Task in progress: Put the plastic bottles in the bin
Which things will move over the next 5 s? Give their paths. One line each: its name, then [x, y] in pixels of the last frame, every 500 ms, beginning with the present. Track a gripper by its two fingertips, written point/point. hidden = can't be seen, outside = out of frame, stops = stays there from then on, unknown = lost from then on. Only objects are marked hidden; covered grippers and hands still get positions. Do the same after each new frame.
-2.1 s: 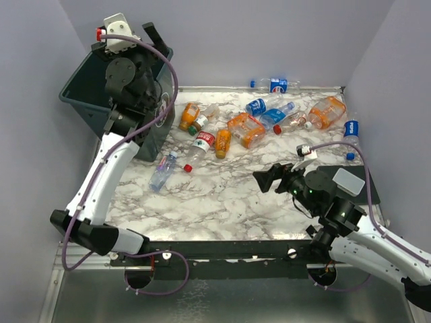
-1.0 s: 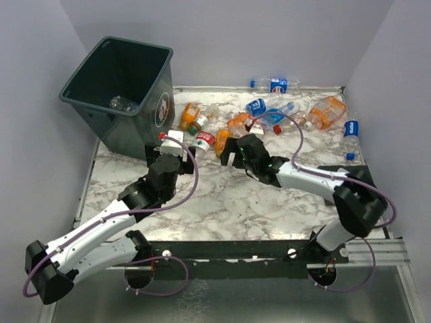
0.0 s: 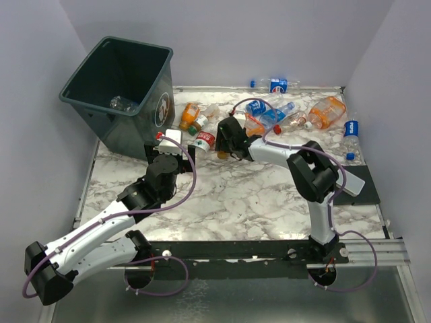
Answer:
small orange juice bottle: [223, 143] [232, 151] [235, 188] [240, 196] [243, 200] [242, 198] [244, 190] [244, 182] stops
robot's left gripper: [163, 147]/[190, 150] [163, 147]/[190, 150] [184, 150]/[208, 158] [213, 166]/[234, 171] [222, 156]/[242, 161] [234, 166]/[241, 167] [226, 180]/[231, 181] [218, 172]/[227, 172] [246, 147]/[257, 150] [246, 164]/[249, 165] [232, 173]/[235, 173]
robot's right gripper: [217, 145]/[231, 146] [229, 154]/[237, 154] [234, 191]/[241, 188] [238, 207]/[256, 201] [242, 208]/[248, 206] [242, 220]/[246, 219] [247, 212]/[251, 212] [244, 200]/[255, 200] [237, 199]/[244, 199] [237, 201]/[243, 201] [242, 195]/[248, 196]

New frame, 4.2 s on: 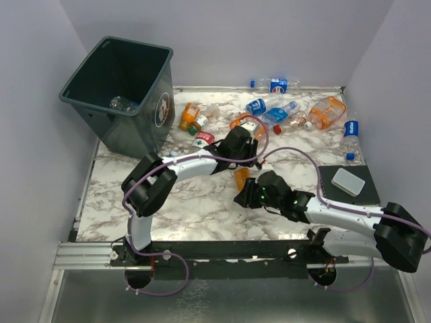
small orange juice bottle: [242, 181] [243, 183] [243, 186] [244, 188] [244, 190] [244, 191] [245, 191] [245, 190] [241, 165] [242, 168] [247, 167]
robot's left gripper: [249, 157]/[256, 159] [240, 170]/[243, 171] [228, 174]/[231, 175] [225, 177]/[228, 177] [228, 183]/[231, 183] [219, 173]/[231, 175] [184, 148]/[210, 150] [178, 151]/[204, 152] [190, 140]/[216, 144] [238, 123]/[258, 134] [248, 140]/[262, 147]
robot's right gripper: [235, 199]/[241, 198] [239, 199]/[245, 200] [244, 194]/[252, 196] [243, 191]/[260, 197] [241, 186]/[256, 197] [238, 184]/[256, 193] [236, 190]/[256, 195] [238, 192]/[251, 195] [235, 172]/[244, 166] [235, 173]/[242, 163] [239, 171]/[247, 160]

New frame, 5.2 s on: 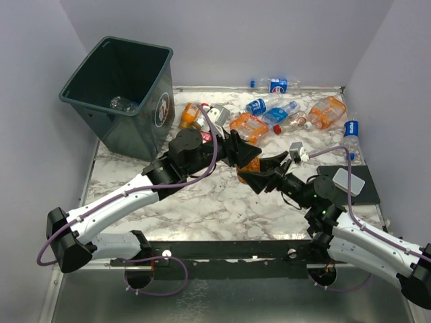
small orange juice bottle: [249, 166] [248, 166] [239, 162] hidden hidden hidden hidden hidden hidden hidden hidden
robot's left gripper: [250, 143]/[261, 149] [251, 146]/[258, 151] [240, 142]/[249, 146] [183, 68]/[198, 70] [115, 42]/[128, 36] [116, 63]/[126, 58] [115, 59]/[142, 47] [192, 96]/[220, 101] [178, 141]/[204, 145] [172, 144]/[197, 145] [170, 143]/[195, 143]
robot's right gripper: [240, 170]/[247, 160] [239, 171]/[247, 161] [234, 169]/[248, 156] [247, 171]/[262, 159] [252, 173]/[270, 171] [255, 179]/[273, 178] [258, 176]/[277, 175] [252, 170]/[274, 170] [260, 158]/[280, 166] [218, 145]/[234, 151] [202, 146]/[218, 154]

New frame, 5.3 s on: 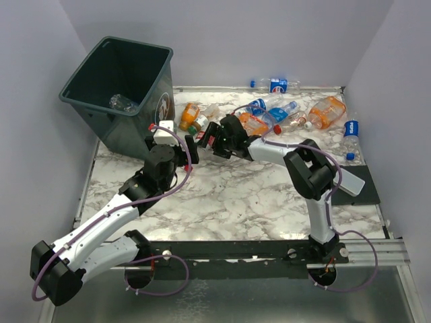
clear bottle with red label and cap: [200, 147] [212, 162] [224, 176] [236, 191] [244, 196] [246, 191] [244, 192] [244, 192] [243, 191] stops
robot's left gripper: [170, 143]/[195, 143] [170, 143]/[195, 143] [170, 143]/[195, 143] [173, 145]/[198, 145] [177, 147]/[201, 149] [196, 149]/[219, 153] [225, 145]/[239, 148] [233, 158]/[243, 160] [229, 176]/[236, 177] [223, 174]/[229, 175] [222, 176]/[229, 177]
robot's right gripper: [197, 145]/[213, 153] [195, 145]/[208, 151] [204, 156]/[214, 159] [229, 184]/[239, 181] [233, 197]/[253, 188] [240, 192]/[257, 187] [244, 209]/[252, 207] [250, 216]/[258, 215] [245, 201]/[262, 202] [238, 193]/[256, 196] [239, 186]/[255, 196]

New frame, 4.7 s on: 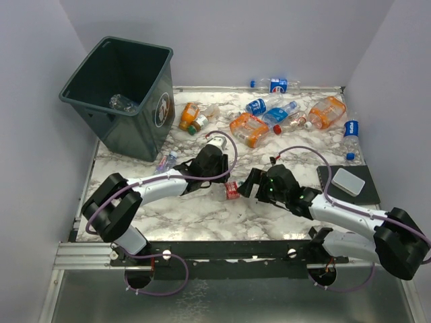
clear bottle with red label and cap: [240, 190] [241, 192] [240, 191] [239, 190] [239, 189] [243, 182] [245, 183] [247, 186] [234, 154] [215, 110] hidden
robot's left gripper: [222, 173]/[229, 174] [222, 180]/[228, 181] [211, 170]/[225, 172] [186, 140]/[211, 142] [175, 149]/[200, 152] [187, 143]/[212, 147] [241, 134]/[257, 147] [253, 151]/[259, 156] [250, 151]/[255, 155] [222, 95]/[230, 99] [138, 20]/[150, 18]
robot's right gripper: [238, 190]/[256, 194] [238, 184]/[255, 195] [234, 174]/[253, 183] [232, 178]/[251, 185] [234, 182]/[246, 185] [235, 176]/[243, 171] [238, 180]/[243, 172] [240, 180]/[245, 171] [235, 183]/[247, 166] [248, 174]/[259, 158] [246, 179]/[258, 168]

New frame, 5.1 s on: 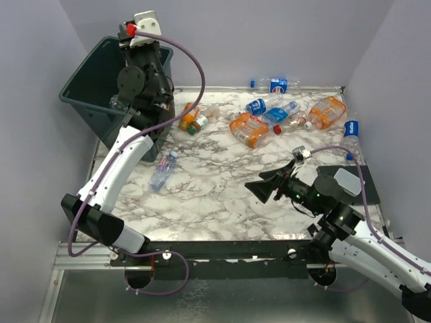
large crushed orange-label bottle: [248, 129] [248, 129] [248, 129] [248, 129] [248, 129] [248, 129] [248, 129] [249, 132] [256, 148] [255, 162] [250, 171]
robot's left gripper: [123, 24]/[134, 22] [112, 55]/[121, 52] [116, 72]/[141, 64] [166, 50]/[201, 50] [190, 125]/[216, 134] [191, 152]/[215, 159] [193, 150]/[217, 155] [193, 150]/[217, 156] [194, 151]/[218, 156] [197, 154]/[221, 160] [198, 155]/[221, 161]
robot's right gripper: [246, 183]/[258, 174] [251, 183]/[265, 179] [248, 183]/[263, 182] [252, 170]/[270, 167] [252, 164]/[274, 164] [260, 137]/[275, 148] [253, 127]/[265, 139] [256, 133]/[262, 139] [265, 151]/[269, 156] [256, 175]/[269, 189] [255, 158]/[276, 163]

